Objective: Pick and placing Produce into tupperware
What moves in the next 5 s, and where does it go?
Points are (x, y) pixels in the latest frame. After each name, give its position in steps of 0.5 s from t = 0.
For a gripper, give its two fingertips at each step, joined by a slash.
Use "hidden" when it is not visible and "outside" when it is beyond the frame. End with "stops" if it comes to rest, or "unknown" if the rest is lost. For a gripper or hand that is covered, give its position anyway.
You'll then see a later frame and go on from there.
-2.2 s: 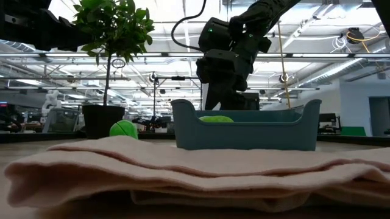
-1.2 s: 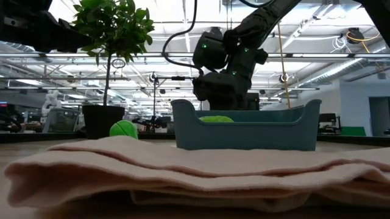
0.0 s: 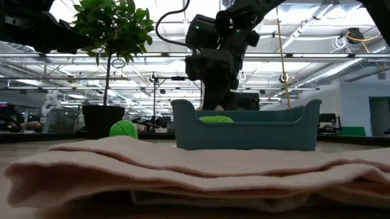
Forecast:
tan potato: (210, 113) (211, 75) (224, 49) (252, 42) (258, 51) (255, 60) (254, 72) (252, 86) (250, 100) (247, 109) (244, 109)
robot's right gripper: (209, 114)/(212, 120) (214, 92)/(215, 100) (221, 38)/(220, 52) (250, 35)/(245, 49) (258, 48)/(251, 61) (249, 53)/(240, 67) (262, 81)/(248, 93) (269, 99)/(249, 104) (260, 106)/(239, 106) (264, 119)/(240, 120) (267, 124)/(241, 123)

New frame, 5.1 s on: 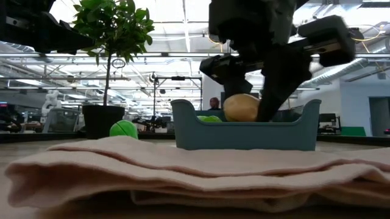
tan potato: (244, 109) (238, 112) (236, 120) (233, 120) (236, 122) (235, 126) (234, 130) (233, 133) stops
teal plastic bin: (246, 127) (246, 127) (241, 127) (237, 127) stops
robot's right gripper: (261, 123)/(237, 122) (253, 123)/(233, 123) (251, 132)/(233, 130) (246, 133)/(228, 128) (251, 134)/(233, 130) (248, 139)/(231, 135) (248, 141)/(231, 137) (248, 139)/(230, 134) (235, 97)/(221, 96) (224, 88)/(221, 88) (233, 113)/(233, 113)

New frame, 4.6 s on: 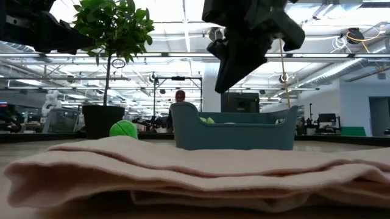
robot's right gripper: (223, 90)/(223, 90) (233, 112)/(233, 112) (248, 114)/(248, 114) (254, 115)/(254, 115) (255, 115)/(255, 115) (254, 115)/(254, 115) (243, 62)/(243, 62) outside (289, 5)/(289, 5) (292, 16)/(292, 16) (300, 19)/(300, 19)

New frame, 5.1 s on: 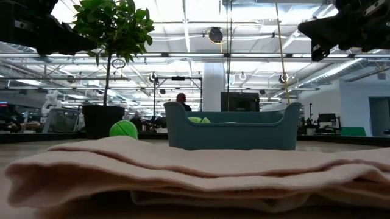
robot's left gripper: (97, 45)/(96, 45) (97, 46)/(95, 46) (97, 51)/(96, 51) (114, 40)/(106, 39) (129, 64)/(110, 65) (143, 84)/(117, 88) (144, 101)/(118, 109) (143, 107)/(113, 119) (164, 87)/(144, 99) (151, 98)/(132, 109) (153, 96)/(136, 103)
robot's right gripper: (299, 25)/(299, 25) (295, 34)/(295, 34) (295, 34)/(295, 34) (295, 35)/(295, 35) (295, 35)/(295, 35) (295, 36)/(295, 36) (295, 39)/(295, 39) stops

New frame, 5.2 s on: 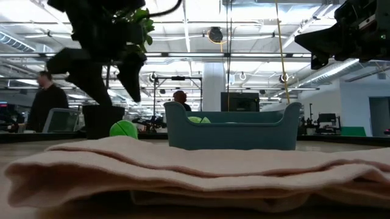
green bell pepper: (124, 132) (124, 132) (124, 132) (124, 132) (126, 132) (127, 132) (135, 119) (142, 75) (155, 46) (171, 15) (176, 9)
robot's left gripper: (141, 102)/(114, 111) (140, 109)/(105, 118) (140, 136)/(102, 147) (140, 137)/(106, 148) (139, 137)/(113, 146) (140, 137)/(118, 145) (143, 128)/(122, 137) (155, 75)/(140, 82) (163, 52)/(154, 48) (181, 23)/(175, 5) (184, 20)/(180, 2)

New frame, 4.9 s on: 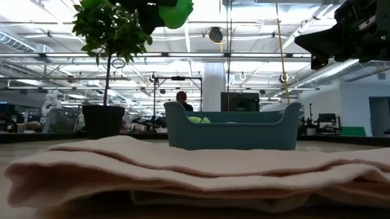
green bell pepper: (175, 11) (180, 2) (215, 1) (233, 23) (243, 44) (249, 68) (243, 97) (263, 68) (244, 65) (247, 73) (244, 82)
robot's left gripper: (182, 23)/(178, 6) (190, 9)/outside outside (242, 37)/(237, 19) (248, 55)/(241, 38) (254, 74)/(248, 72) (249, 98)/(242, 106) (262, 75)/(269, 70) (241, 73)/(259, 62) (242, 78)/(265, 70) (234, 102)/(257, 99)

